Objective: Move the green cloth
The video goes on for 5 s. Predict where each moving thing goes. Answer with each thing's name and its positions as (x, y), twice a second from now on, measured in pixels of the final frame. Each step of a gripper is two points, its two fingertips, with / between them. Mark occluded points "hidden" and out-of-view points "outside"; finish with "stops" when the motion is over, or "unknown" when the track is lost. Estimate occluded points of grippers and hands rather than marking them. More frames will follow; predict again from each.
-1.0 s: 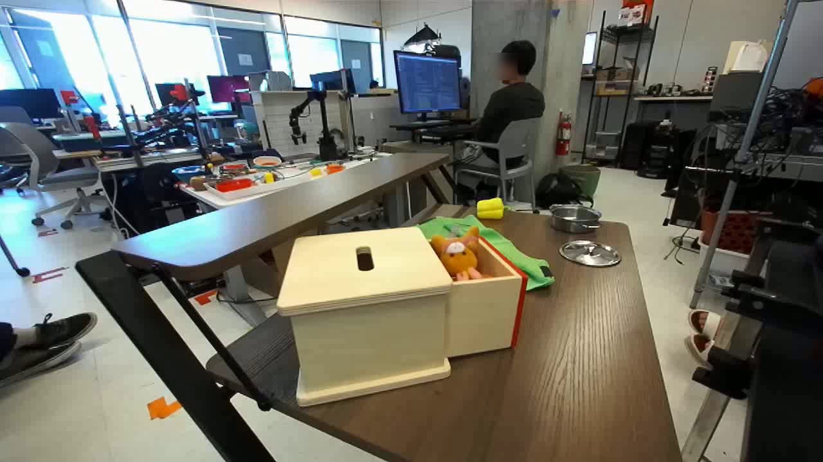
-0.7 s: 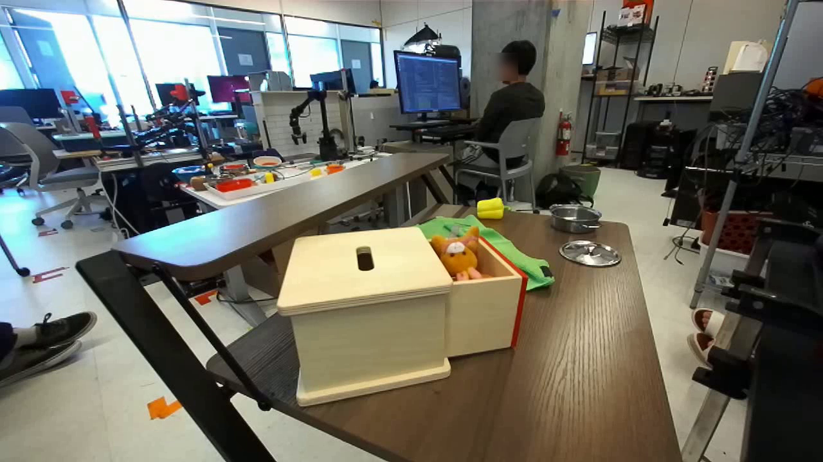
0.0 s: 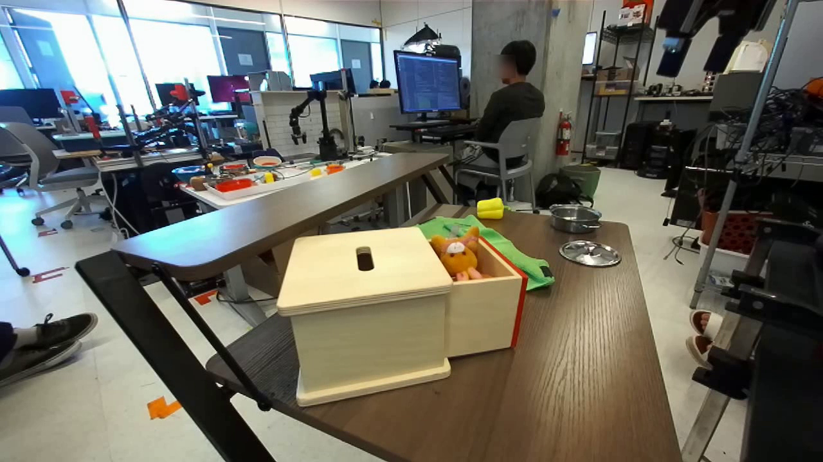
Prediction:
gripper: (711, 71)/(668, 76) (695, 85)/(652, 90) (642, 109)/(611, 113) (554, 139)/(529, 143) (499, 178)/(476, 184) (472, 205)/(448, 213) (472, 229)/(448, 240) (477, 225)/(454, 238) (478, 240)/(455, 254) (477, 243)/(457, 259) (486, 252)/(468, 271)

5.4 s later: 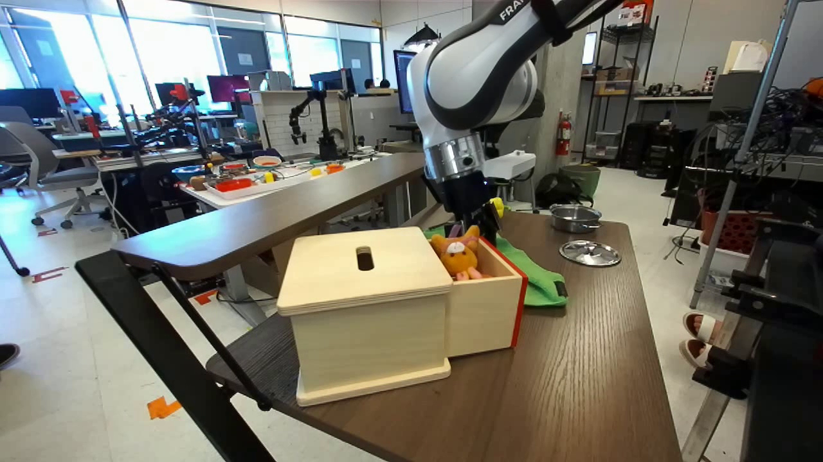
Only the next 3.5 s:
green cloth: (492, 266) (497, 271) (505, 272) (520, 279) (534, 286) (546, 292) (549, 295) (552, 296)
gripper: (494, 262)/(478, 282) (493, 264)/(478, 287) (509, 254)/(493, 277) (546, 271)/(532, 297) (564, 275)/(552, 302) (580, 283)/(570, 311) (588, 289)/(578, 317) (584, 238)/(572, 260)

